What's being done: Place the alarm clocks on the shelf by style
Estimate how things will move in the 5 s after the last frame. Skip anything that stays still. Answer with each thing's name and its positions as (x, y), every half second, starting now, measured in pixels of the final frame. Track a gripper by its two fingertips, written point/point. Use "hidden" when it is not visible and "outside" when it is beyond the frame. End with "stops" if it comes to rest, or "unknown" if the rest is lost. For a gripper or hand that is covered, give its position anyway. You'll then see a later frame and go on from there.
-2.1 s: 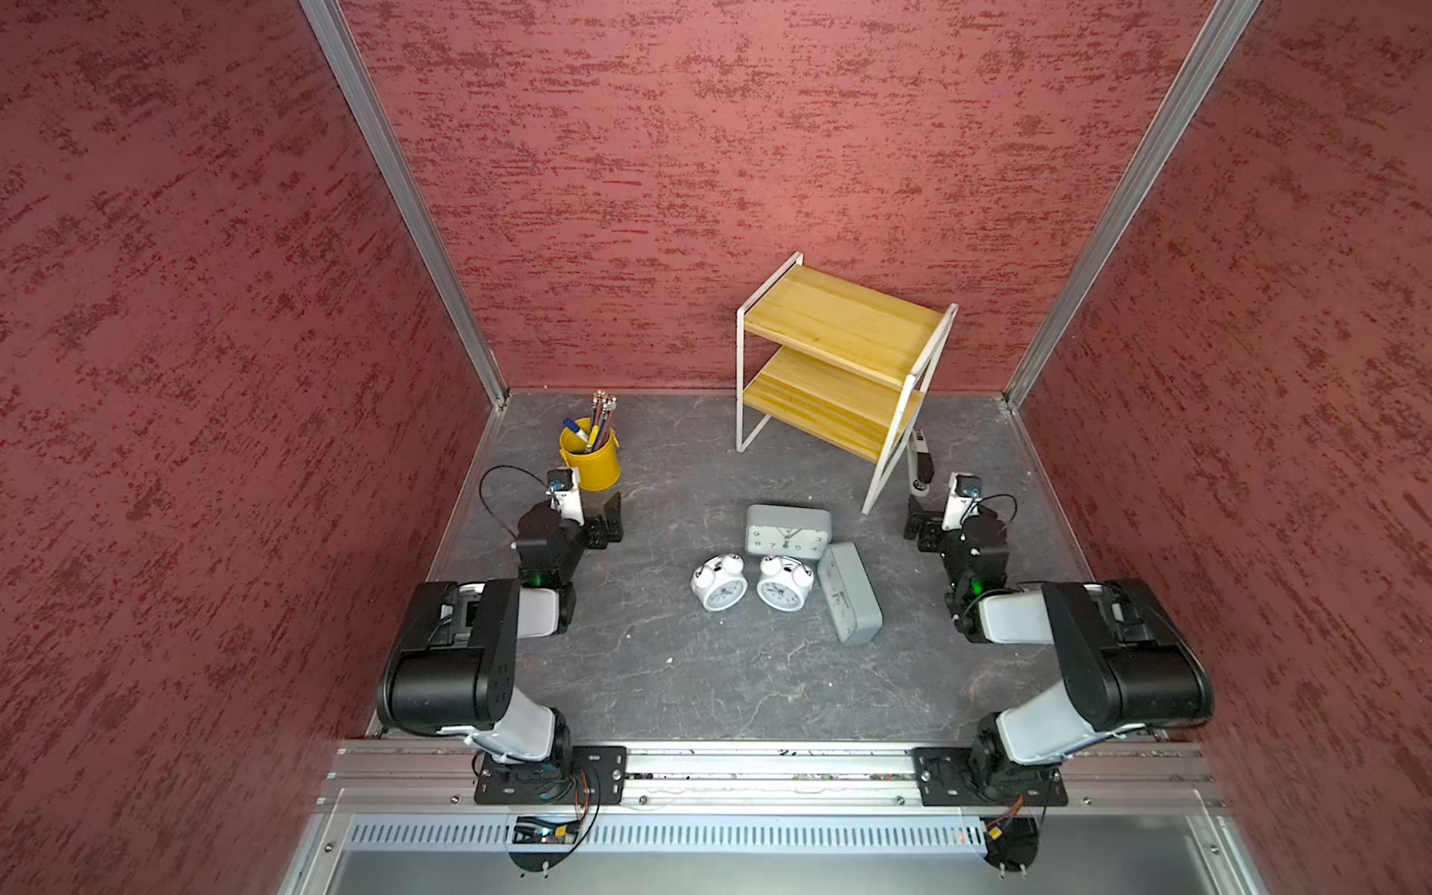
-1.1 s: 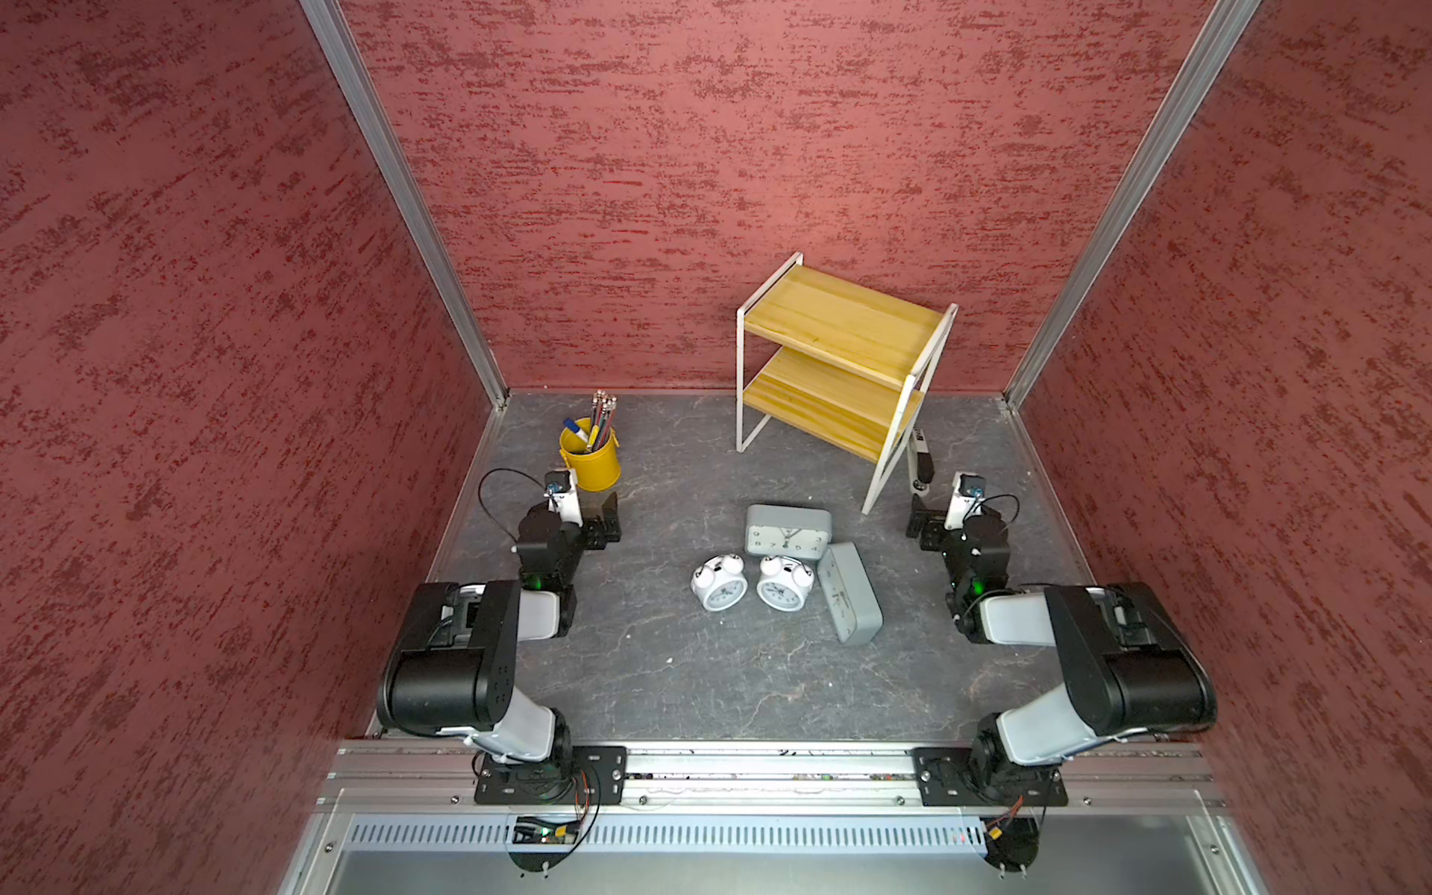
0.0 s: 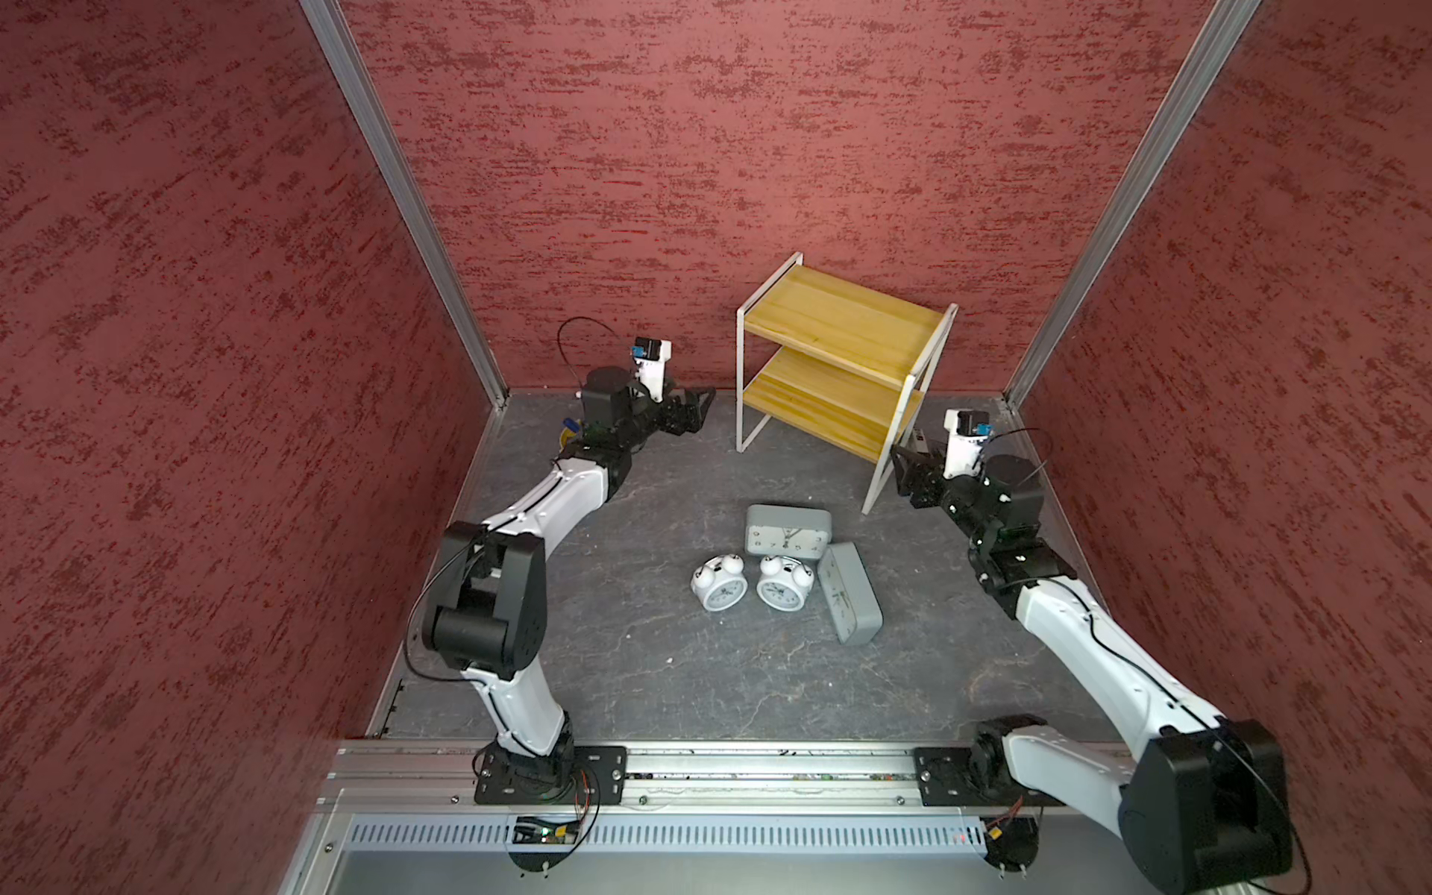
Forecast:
two-tier wooden shelf with white frame: (841, 371) (841, 371) (841, 371) (825, 374) (796, 379) (783, 388) (785, 394) stops
robot's left gripper: (676, 380)/(714, 390) (723, 348)/(746, 356) (747, 350)/(752, 353) (737, 360)/(742, 363) (708, 386)/(714, 388) (698, 408)/(704, 410) (700, 417)/(706, 420) (700, 424)/(707, 426) (694, 444)/(730, 454) (659, 458)/(705, 476) (729, 516)/(756, 562)
robot's right gripper: (891, 448)/(928, 445) (881, 428)/(908, 425) (882, 416)/(894, 415) (885, 414)/(890, 413) (866, 414)/(871, 412) (862, 415)/(866, 413) (865, 421)/(870, 419) (863, 425)/(872, 421) (845, 452)/(873, 439) (855, 483)/(890, 467) (859, 516)/(892, 498)

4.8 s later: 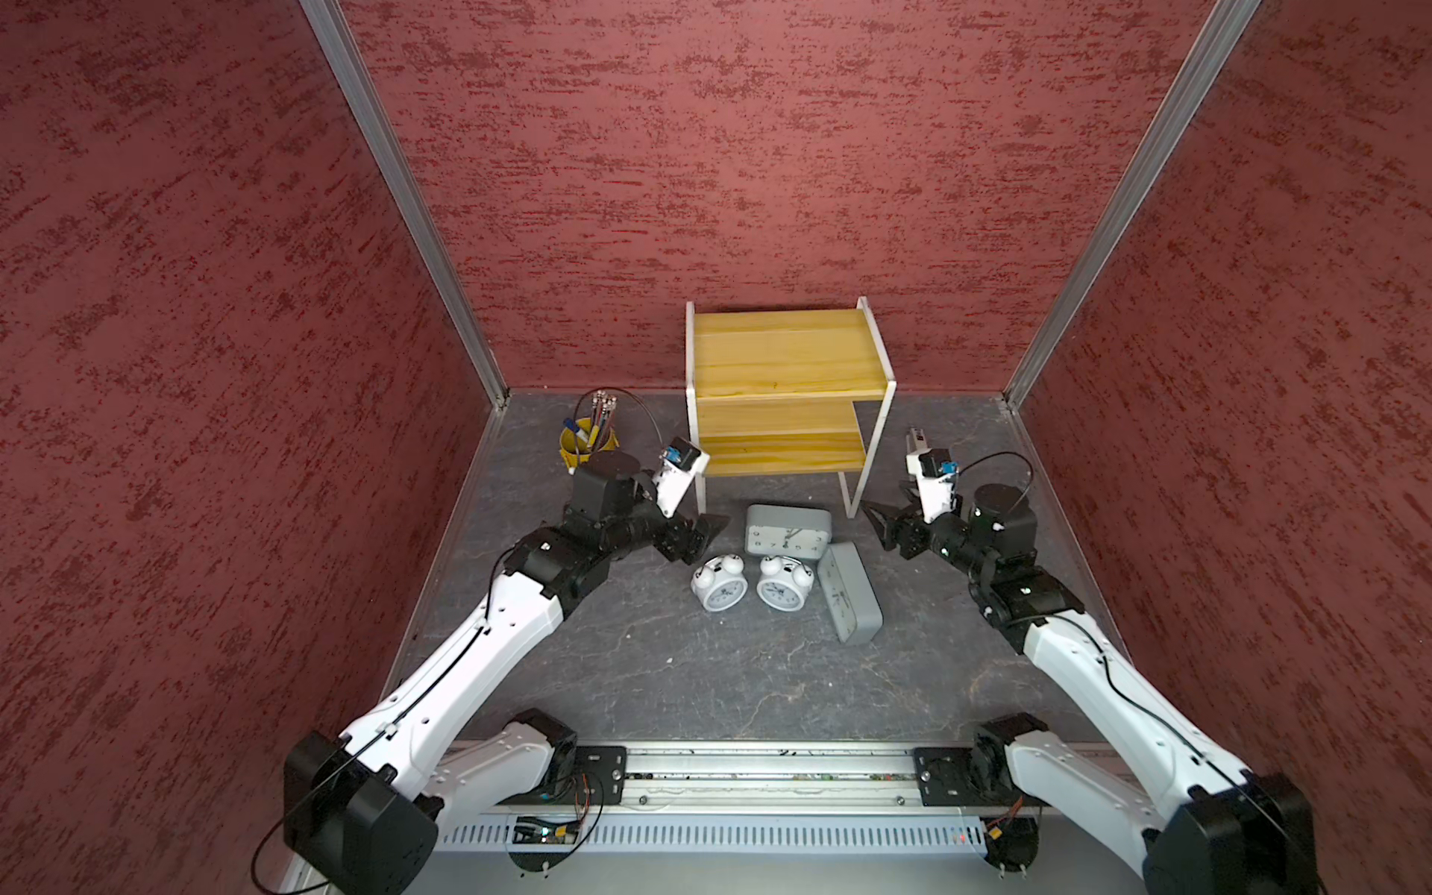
robot's left gripper: (689, 487)/(727, 520) (757, 528)/(772, 558) (768, 505)/(784, 541) (767, 503)/(782, 537) (766, 504)/(780, 535) (770, 515)/(778, 537) (764, 503)/(773, 527) (757, 490)/(766, 515) (760, 499)/(767, 526) stops
robot's right gripper: (860, 504)/(895, 486) (859, 522)/(893, 504) (861, 524)/(896, 506) (860, 524)/(896, 506) (860, 526)/(895, 508) (860, 527)/(895, 509) (859, 528)/(894, 509) (841, 530)/(872, 496) (829, 523)/(847, 480) (826, 542)/(830, 507) (827, 540)/(828, 518)

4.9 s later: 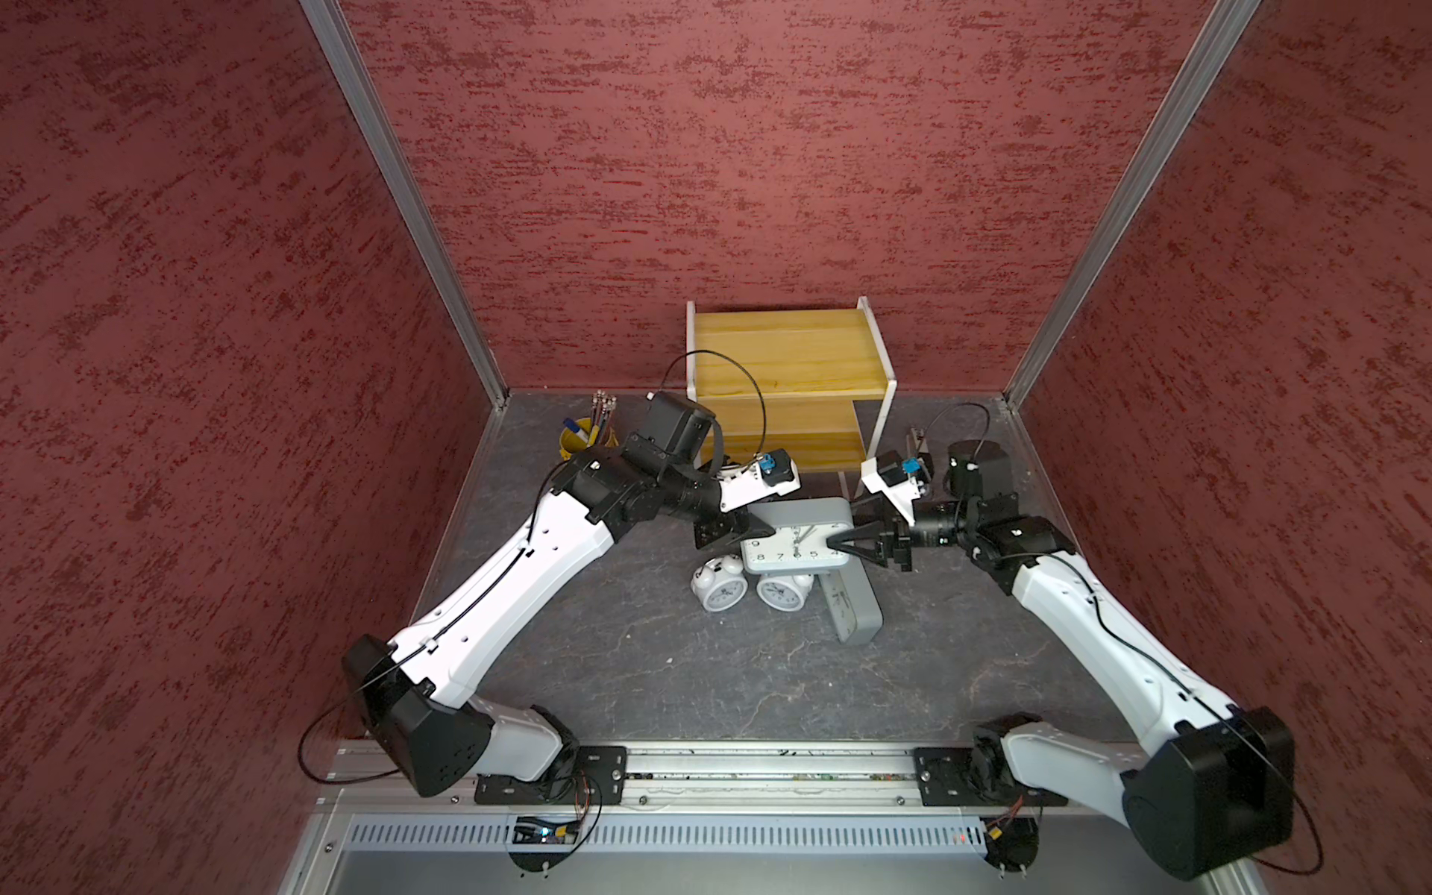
grey rectangular alarm clock: (797, 535) (798, 517) (797, 500) (793, 499) (788, 503) (739, 505) (666, 483) (641, 451) (658, 427) (689, 427) (714, 423)
robot's left gripper: (768, 503)/(773, 531) (742, 456)/(765, 511) (720, 467)/(740, 518) (740, 479)/(747, 523) (744, 488)/(749, 511) (697, 493)/(712, 513) (620, 487)/(641, 500) (598, 449)/(621, 456) (625, 426)/(644, 435) (654, 425)/(670, 438) (678, 412)/(691, 427)
robot's right gripper: (827, 540)/(827, 518) (828, 524)/(831, 502) (829, 508)/(830, 484) (826, 504)/(824, 481) (826, 507)/(825, 481) (846, 459)/(879, 431) (864, 432)/(890, 421) (866, 412)/(884, 406) (871, 408)/(877, 405) stops

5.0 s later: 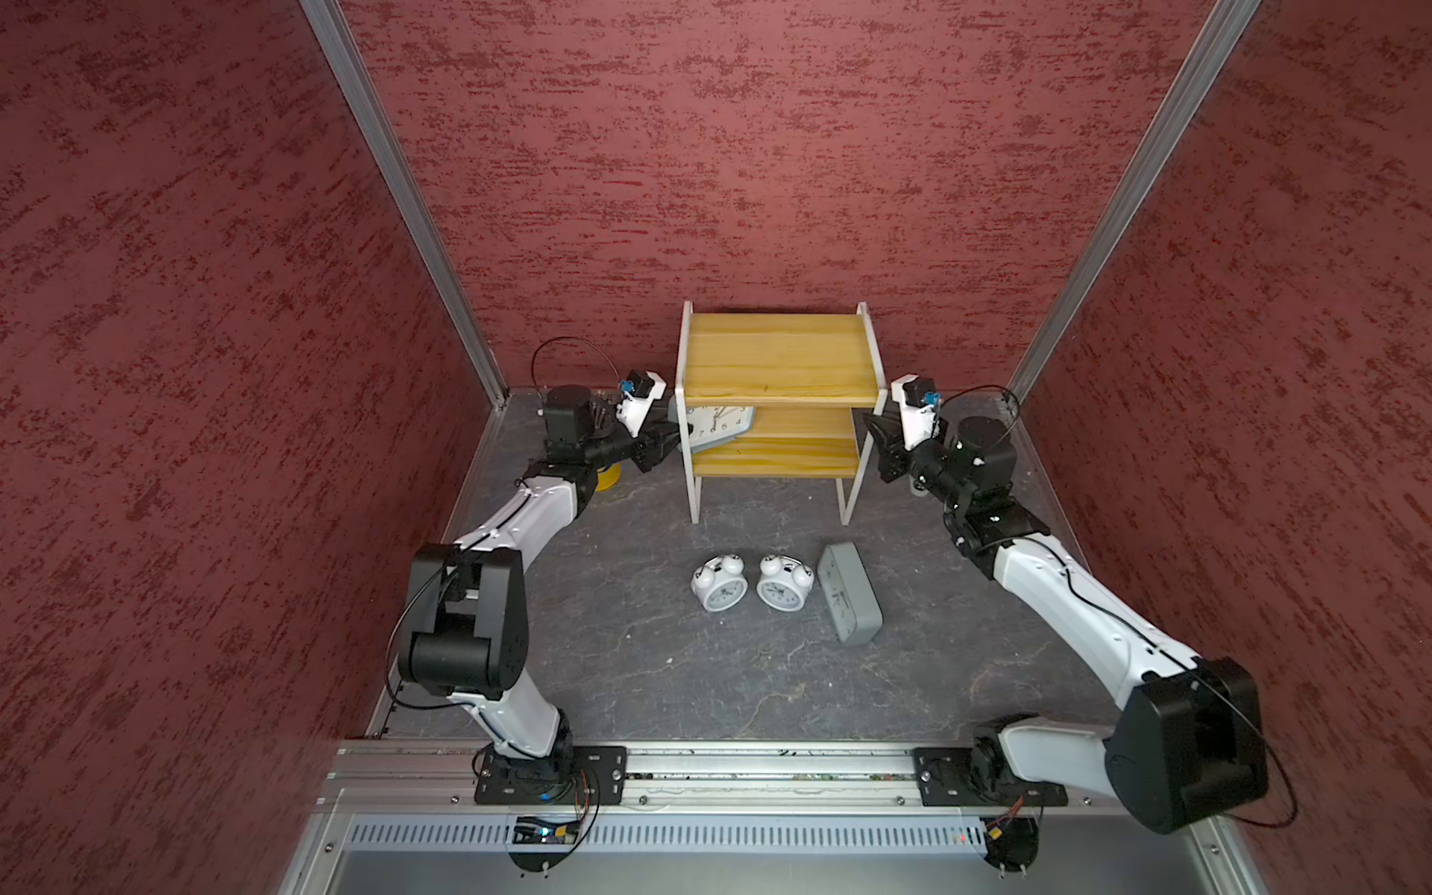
robot's left gripper: (678, 412)/(691, 427) (691, 410)/(703, 426) (671, 410)/(698, 436) (664, 411)/(682, 425) (678, 411)/(686, 418) (687, 415)/(693, 421) (686, 412)/(701, 425) (654, 396)/(696, 422) (612, 418)/(664, 432) (632, 464)/(683, 478) (644, 491)/(691, 508)
robot's right gripper: (864, 416)/(870, 413) (865, 418)/(870, 415) (864, 419)/(871, 416) (864, 419)/(871, 416) (864, 422)/(872, 418) (864, 423)/(872, 419) (862, 425)/(872, 420) (853, 452)/(894, 429) (870, 486)/(916, 470) (859, 558)/(900, 549) (831, 596)/(874, 585)

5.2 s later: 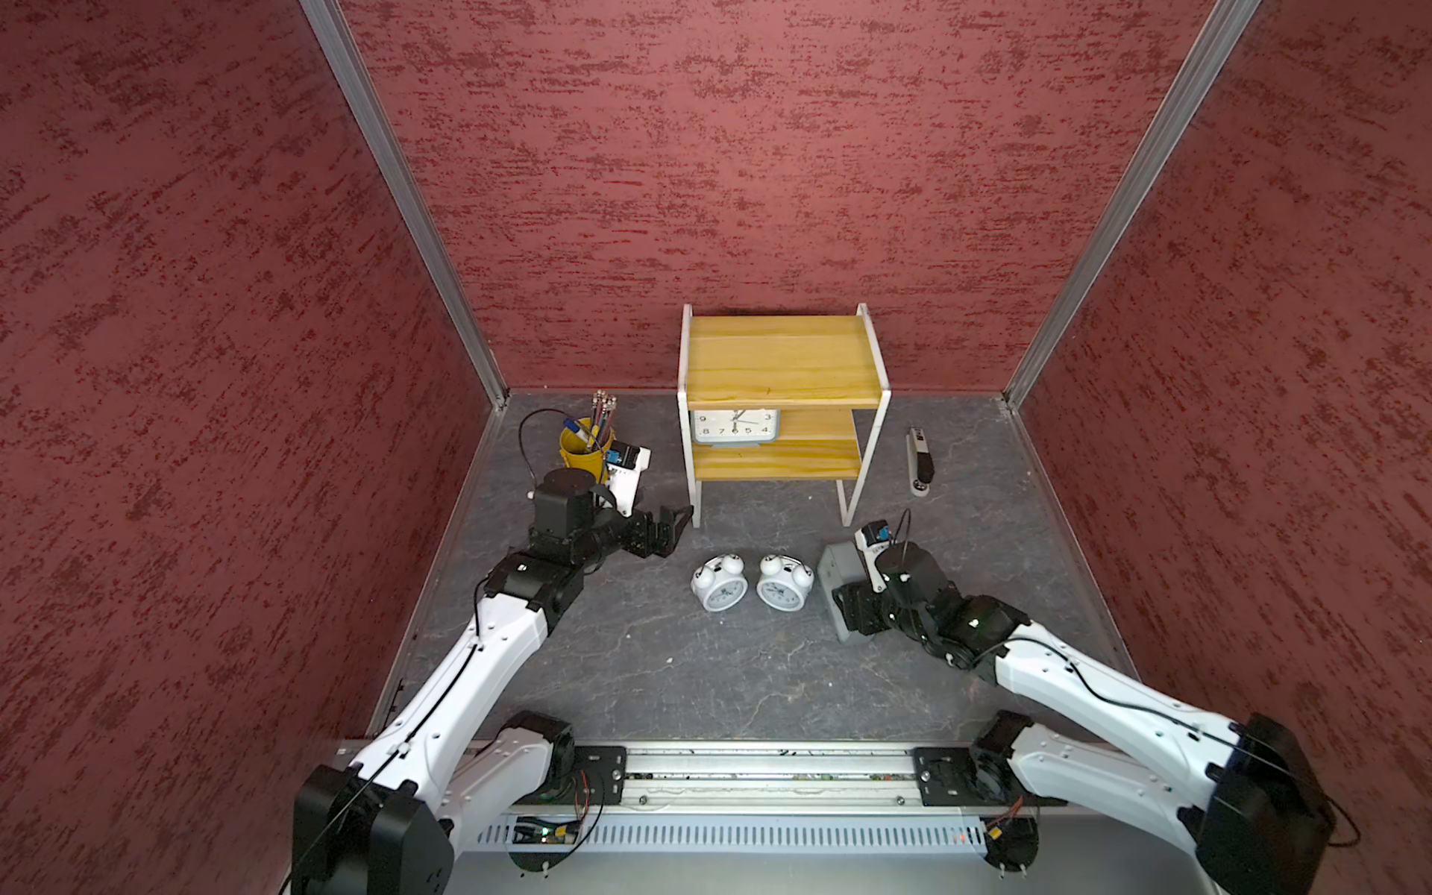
grey rectangular alarm clock: (848, 593) (846, 591) (856, 549) (816, 514) (794, 527) (792, 533) (792, 535) (792, 529) (788, 507) (788, 485) (790, 487)
robot's left gripper: (645, 493)/(692, 510) (656, 498)/(700, 518) (716, 483)/(750, 520) (769, 454)/(780, 507) (771, 459)/(773, 511) (773, 477)/(772, 521) (771, 488)/(769, 526) (770, 495)/(768, 517) (749, 469)/(752, 491) (752, 454)/(753, 476) (753, 457)/(753, 478)
robot's right gripper: (833, 596)/(869, 586) (842, 593)/(864, 587) (858, 549)/(881, 542) (819, 517)/(835, 501) (802, 531)/(812, 510) (801, 537)/(809, 515) (800, 538)/(808, 516) (802, 532)/(809, 511) (818, 505)/(843, 471) (823, 498)/(838, 464) (825, 491)/(829, 473)

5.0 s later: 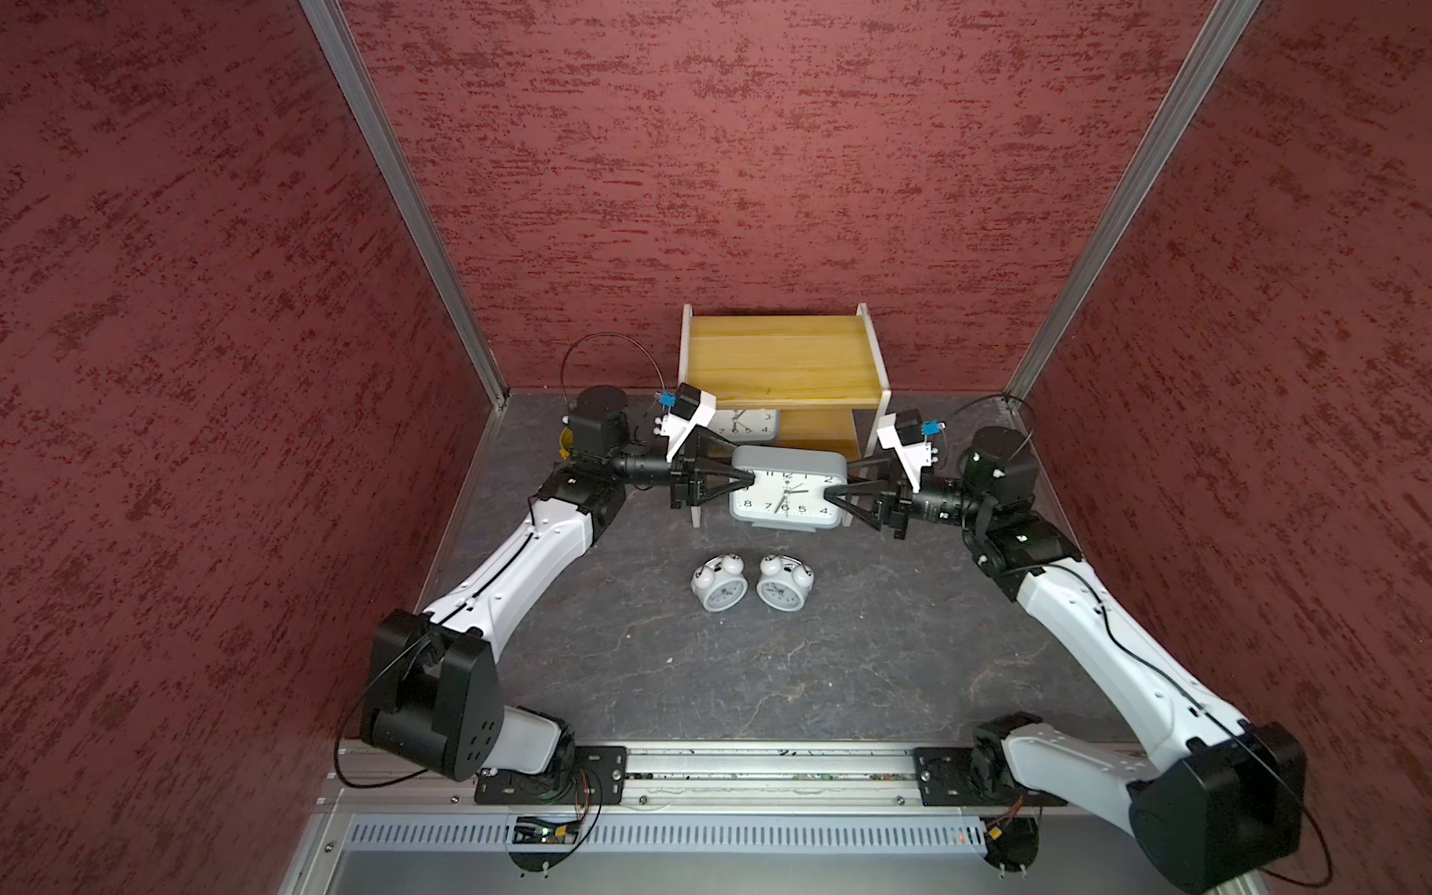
grey rectangular alarm clock: (790, 488) (796, 480) (826, 410) (912, 348) (945, 372) (928, 406) (888, 419) (855, 424) (837, 423) (830, 424) (823, 425)
robot's left gripper: (753, 457)/(753, 478) (731, 422)/(745, 470) (690, 410)/(727, 450) (647, 407)/(689, 430) (672, 428)/(694, 440) stops
robot's right gripper: (825, 491)/(829, 473) (831, 488)/(837, 469) (857, 429)/(868, 407) (936, 360)/(963, 350) (965, 391)/(994, 389) (938, 413)/(963, 409) (905, 422)/(925, 415) (878, 421)/(894, 411) (861, 425)/(874, 414) (852, 425)/(863, 413) (847, 430)/(867, 410)

